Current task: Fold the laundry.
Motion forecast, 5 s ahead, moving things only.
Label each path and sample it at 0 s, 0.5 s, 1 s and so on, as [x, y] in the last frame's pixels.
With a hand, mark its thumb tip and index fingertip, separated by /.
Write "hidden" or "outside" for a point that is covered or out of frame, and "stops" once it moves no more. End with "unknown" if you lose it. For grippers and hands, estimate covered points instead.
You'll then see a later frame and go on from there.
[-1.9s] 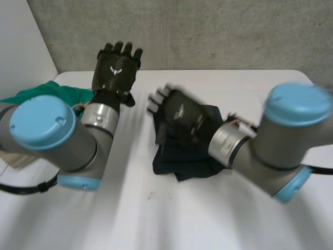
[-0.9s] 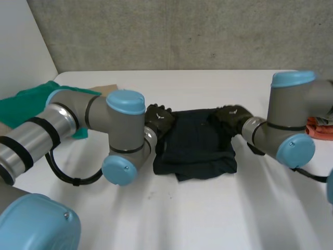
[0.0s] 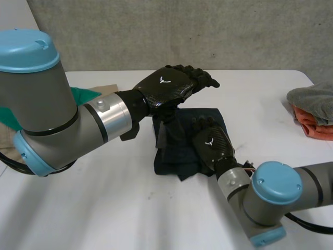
dark folded shorts: [192, 143] [190, 131] [226, 116] [243, 125] [246, 128] [246, 128] [245, 122] [244, 114] [243, 107] [266, 102] [294, 97]
left robot hand: [180, 143]/[217, 85] [178, 138]/[217, 81] [175, 139]/[214, 83] [176, 139]/[214, 83] [175, 150]/[213, 95] [175, 154]/[211, 100] [174, 155]/[210, 102] [174, 156]/[210, 103] [173, 158]/[210, 105] [174, 158]/[211, 104] [175, 157]/[213, 103]
right robot hand: [200, 168]/[194, 122] [202, 144]/[195, 121] [260, 86]/[259, 74] [291, 79]/[283, 39] [292, 117]/[272, 79] [278, 134]/[255, 99] [273, 126]/[253, 97] [270, 114]/[255, 92] [267, 102]/[257, 87] outside outside

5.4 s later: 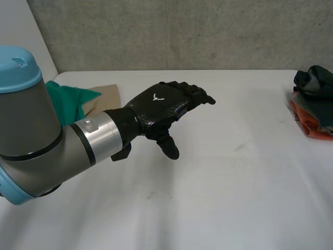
green towel: [48, 110] [48, 110] [50, 107] [70, 110] [116, 133] [162, 156] [180, 166] [180, 166] [189, 143] [211, 138] [235, 140]
tan shorts: [58, 125] [58, 125] [60, 123] [76, 125] [109, 136] [141, 148] [154, 153] [154, 153] [154, 150] stops
left robot hand: [175, 157]/[214, 103] [126, 124]/[149, 70] [59, 91]/[60, 54] [67, 103]/[72, 80] [82, 121]/[90, 85] [97, 138]/[108, 90] [95, 131]/[105, 73] [96, 134]/[108, 76] [101, 137]/[113, 79] [120, 150]/[133, 101] [144, 166]/[158, 128]
right robot hand: outside outside [246, 135]/[229, 87] [237, 168]/[216, 126] [217, 177]/[197, 137] [197, 185]/[177, 148] [207, 103]/[195, 85] [198, 155]/[176, 118] [215, 110]/[206, 88] [242, 99]/[235, 83] [268, 106]/[260, 89]

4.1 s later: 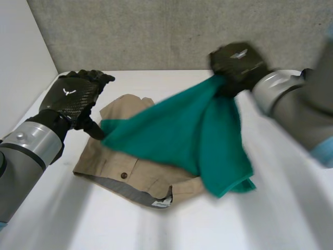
green towel: [191, 137] [215, 138] [240, 140] [249, 140] [237, 139] [224, 148] [192, 132] [183, 68] [184, 111] [177, 167] [172, 173]
tan shorts: [153, 149] [153, 149] [153, 149] [133, 140] [80, 118] [59, 109] stops
left robot hand: [101, 137]/[113, 79] [125, 153]/[138, 106] [149, 169]/[163, 133] [160, 171]/[174, 137] [152, 153]/[165, 107] [174, 151]/[183, 119] [162, 126]/[169, 107] [141, 74]/[149, 56] [140, 136]/[151, 111] [129, 179]/[145, 149] [112, 167]/[131, 134]
right robot hand: [221, 94]/[215, 77] [247, 101]/[240, 84] [273, 107]/[265, 91] [276, 112]/[266, 95] [245, 115]/[234, 97] [217, 120]/[206, 101] [226, 109]/[219, 93] [237, 65]/[231, 49] [240, 130]/[220, 99] [241, 175]/[213, 137] [240, 159]/[214, 125]

